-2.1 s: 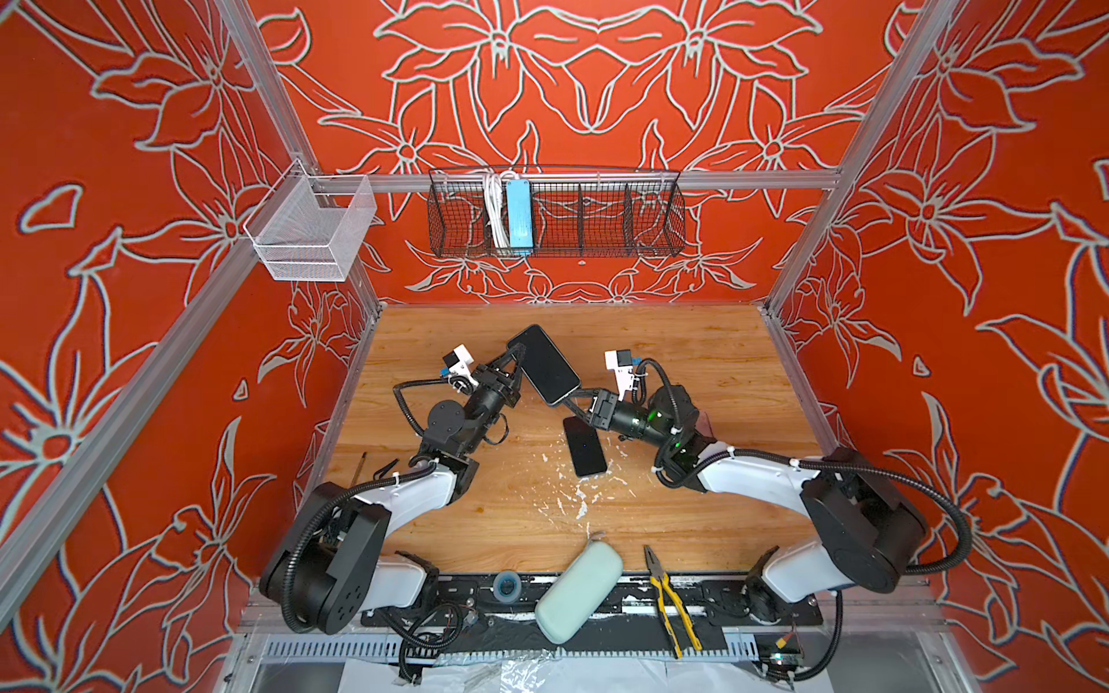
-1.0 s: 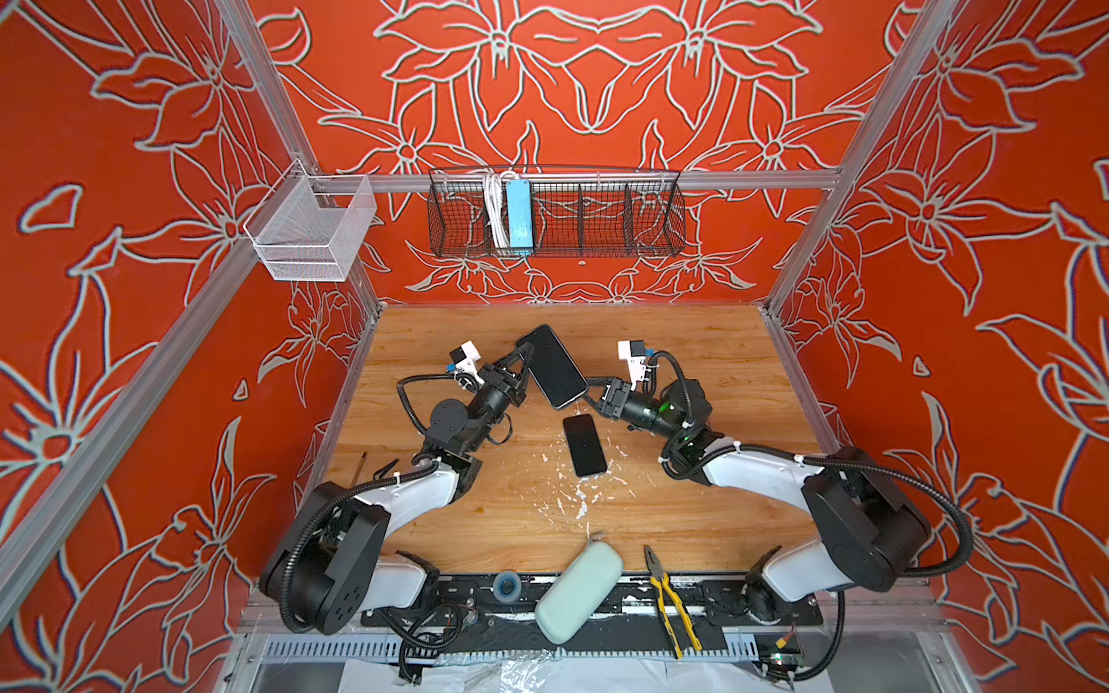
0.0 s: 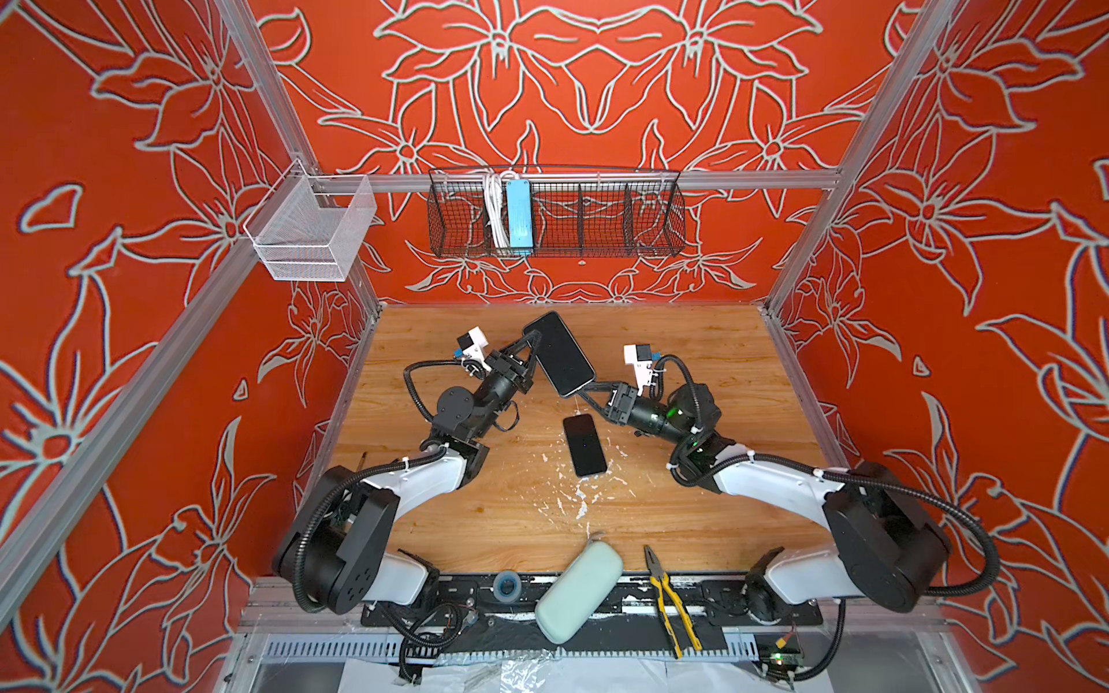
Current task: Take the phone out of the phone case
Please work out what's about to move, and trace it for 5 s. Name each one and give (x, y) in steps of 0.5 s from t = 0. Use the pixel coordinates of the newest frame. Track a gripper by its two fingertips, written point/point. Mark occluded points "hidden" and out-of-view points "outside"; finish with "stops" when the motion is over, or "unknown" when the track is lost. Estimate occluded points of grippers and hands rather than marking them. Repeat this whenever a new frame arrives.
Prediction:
robot's right gripper: (575, 389)/(576, 392) (575, 392)/(576, 393) (575, 393)/(576, 394) (575, 393)/(575, 394) (576, 391)/(576, 392) (578, 381)/(579, 382) (579, 379)/(579, 379) (581, 374)/(581, 374) stops

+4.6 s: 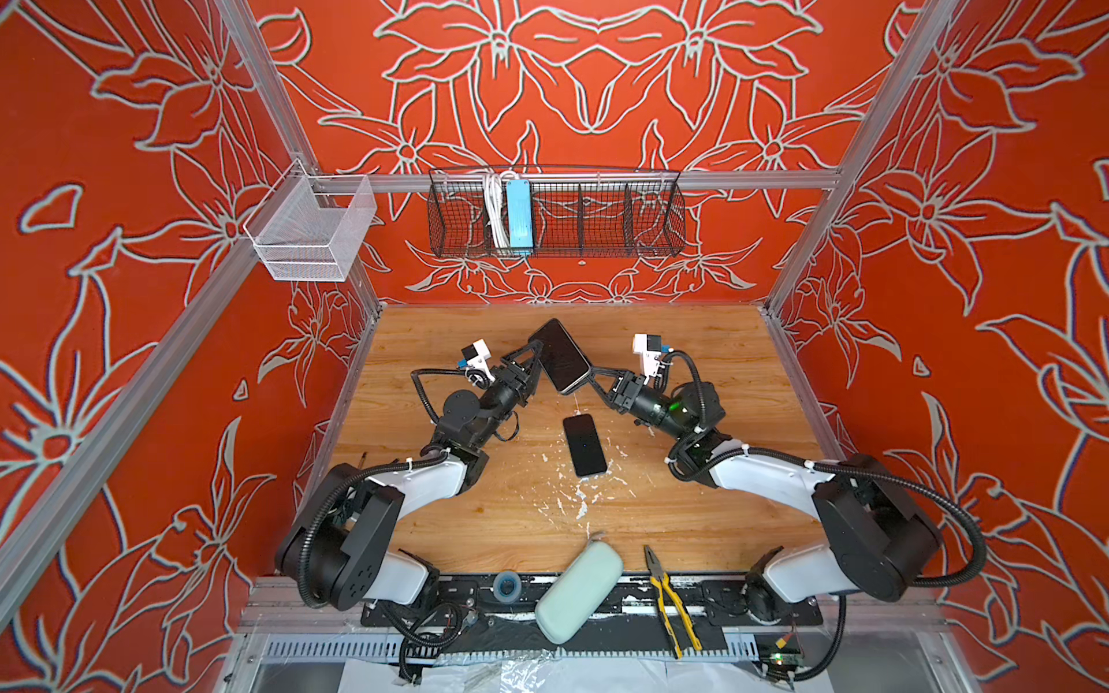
black smartphone: (560, 355) (561, 355) (563, 354) (566, 353) (567, 351) (568, 350) (567, 350) (566, 346) (568, 338) stops
black phone case: (560, 355) (561, 355) (563, 354) (566, 353) (567, 351) (568, 350) (567, 350) (566, 346) (568, 338) stops
robot's left gripper: (542, 355)/(540, 343) (542, 357)/(540, 343) (541, 360)/(539, 344) (540, 361)/(538, 342) (540, 366)/(538, 345) (543, 376)/(539, 353) (515, 391)/(513, 367) (527, 400)/(525, 371) (554, 397)/(555, 367) (571, 387)/(573, 360) (574, 383)/(577, 356)

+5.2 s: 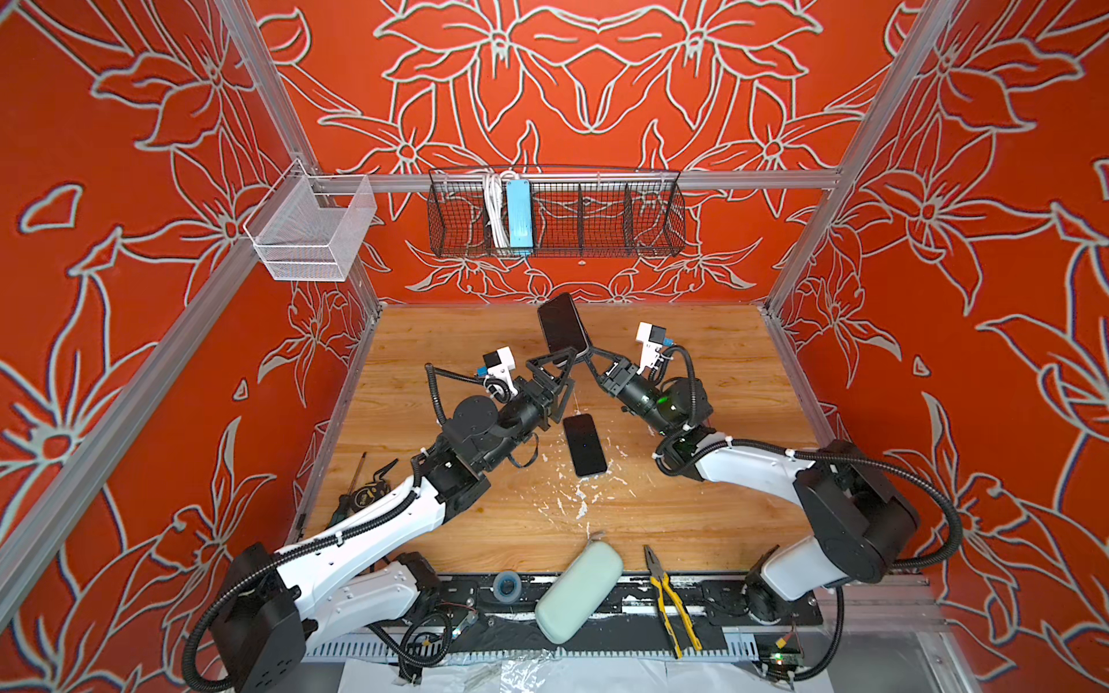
black smartphone: (565, 327) (561, 333) (560, 334) (558, 336) (555, 341) (554, 348) stops
black phone case: (565, 329) (561, 333) (560, 334) (558, 336) (557, 342) (556, 349) stops
robot's left gripper: (573, 379)/(575, 352) (571, 373)/(570, 346) (567, 370)/(565, 342) (564, 367)/(561, 340) (559, 368)/(557, 343) (561, 369)/(556, 341) (564, 373)/(553, 342) (555, 382)/(539, 351) (550, 385)/(534, 353) (551, 381)/(538, 349) (552, 378)/(540, 346)
robot's right gripper: (580, 347)/(580, 348) (575, 349)/(575, 350) (572, 351)/(572, 351) (571, 354)/(571, 354) (567, 358)/(567, 358) stops

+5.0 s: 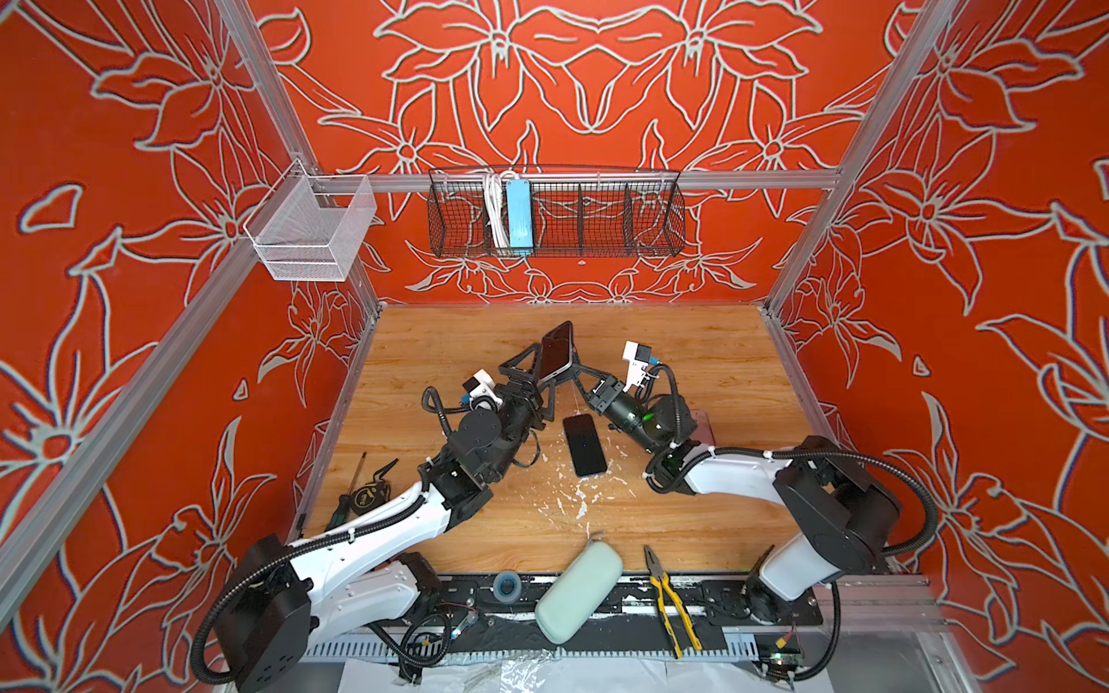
robot's left gripper: (552, 378)/(540, 346) (557, 378)/(545, 350) (559, 374)/(552, 356) (561, 371)/(556, 360) (563, 368)/(558, 357) (563, 368)/(558, 358) (568, 370)/(556, 344) (575, 378)/(562, 342) (593, 400)/(585, 362) (590, 408)/(582, 370) (571, 399)/(559, 365)

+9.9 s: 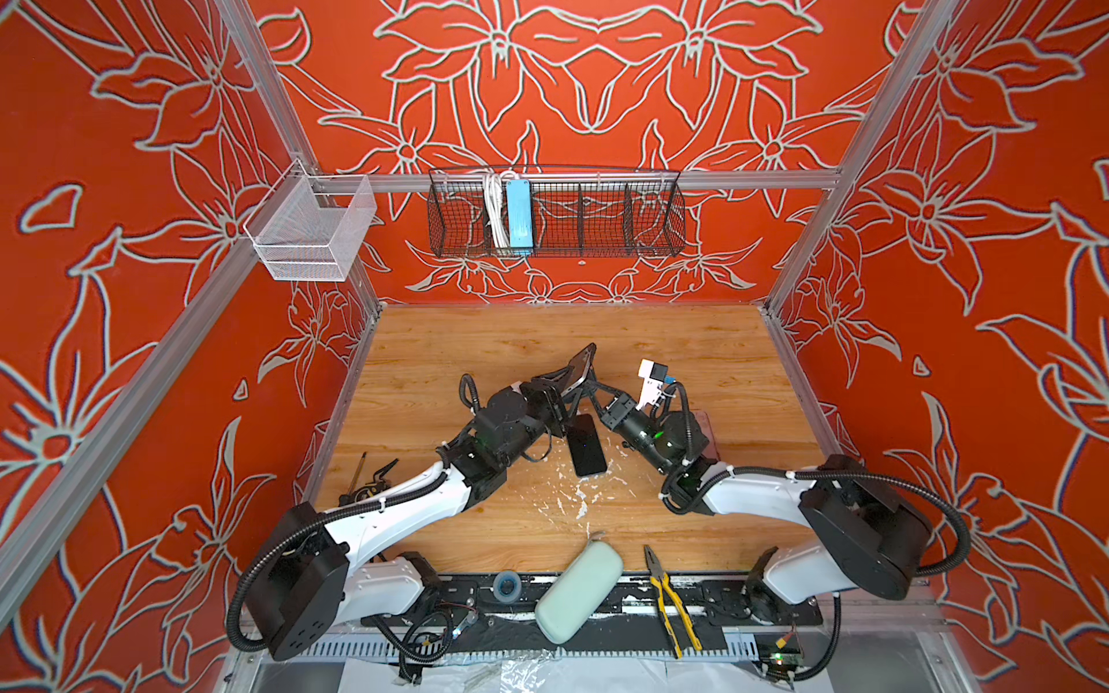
black smartphone: (577, 371) (580, 371) (577, 369) (578, 369) (579, 368) (580, 365) (579, 357) (576, 347) (574, 336) (556, 344) (539, 351)
black phone case: (579, 372) (582, 372) (579, 371) (580, 371) (581, 371) (582, 371) (591, 377) (606, 387) (620, 397) (631, 412) (642, 428)
robot's left gripper: (579, 388)/(572, 368) (583, 389)/(578, 373) (584, 386)/(582, 380) (585, 381)/(584, 379) (585, 379)/(584, 377) (585, 377)/(584, 374) (588, 372)/(588, 370) (591, 356)/(590, 353) (580, 358)/(580, 356) (557, 362)/(556, 359) (536, 369)/(536, 367)
robot's right gripper: (584, 383)/(584, 383) (585, 383)/(585, 383) (585, 382)/(586, 383) (585, 382)/(586, 383) (587, 383)/(587, 384) (590, 387)/(591, 388) (598, 387)/(598, 388) (610, 405)/(611, 405) (632, 413)/(633, 413) (664, 441)/(665, 442) (663, 458)/(674, 467)

